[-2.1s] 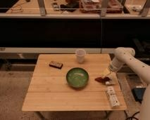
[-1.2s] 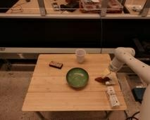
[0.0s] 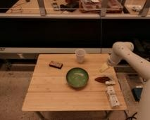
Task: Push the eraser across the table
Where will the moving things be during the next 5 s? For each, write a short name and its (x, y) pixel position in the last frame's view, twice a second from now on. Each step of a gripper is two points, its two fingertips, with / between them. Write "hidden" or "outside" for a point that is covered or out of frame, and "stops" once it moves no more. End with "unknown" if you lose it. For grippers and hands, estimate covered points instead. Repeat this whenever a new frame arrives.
robot's right gripper: (111, 67)/(101, 72) (97, 41)/(86, 50) (89, 36)/(79, 45) (87, 35)/(77, 45) (63, 30)/(57, 41) (53, 42)/(52, 48) (52, 44)/(51, 50) (47, 50)/(47, 55) (46, 49)/(47, 54) (46, 50)/(47, 54) (60, 54)/(60, 58)

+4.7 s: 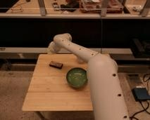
black rectangular eraser: (56, 65) (56, 65) (56, 65) (56, 65) (56, 65) (56, 65) (56, 65) (56, 65) (54, 67) (54, 68) (55, 69)
robot's right gripper: (49, 51)/(50, 55) (65, 55)/(65, 59) (60, 54)/(60, 58) (58, 55)/(57, 59) (55, 57)/(55, 60) (56, 58)/(56, 62) (57, 60)/(56, 63) (57, 60)/(57, 63) (52, 62)/(52, 65) (51, 64)/(52, 68) (53, 65)/(54, 69)

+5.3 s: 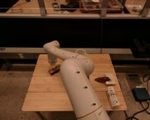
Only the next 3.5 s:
black rectangular eraser: (55, 70) (57, 73) (60, 76) (63, 79) (67, 82) (71, 85) (75, 88) (78, 91)
green bowl: (77, 78) (77, 78) (78, 78) (80, 79) (83, 80) (88, 82) (93, 84) (96, 85)
robot's right gripper: (53, 67)/(54, 70) (55, 70)/(55, 73) (58, 73)/(58, 77) (60, 77)/(61, 81) (65, 79)/(65, 83) (68, 81)/(68, 86) (73, 85)/(72, 89) (75, 88)/(74, 93)

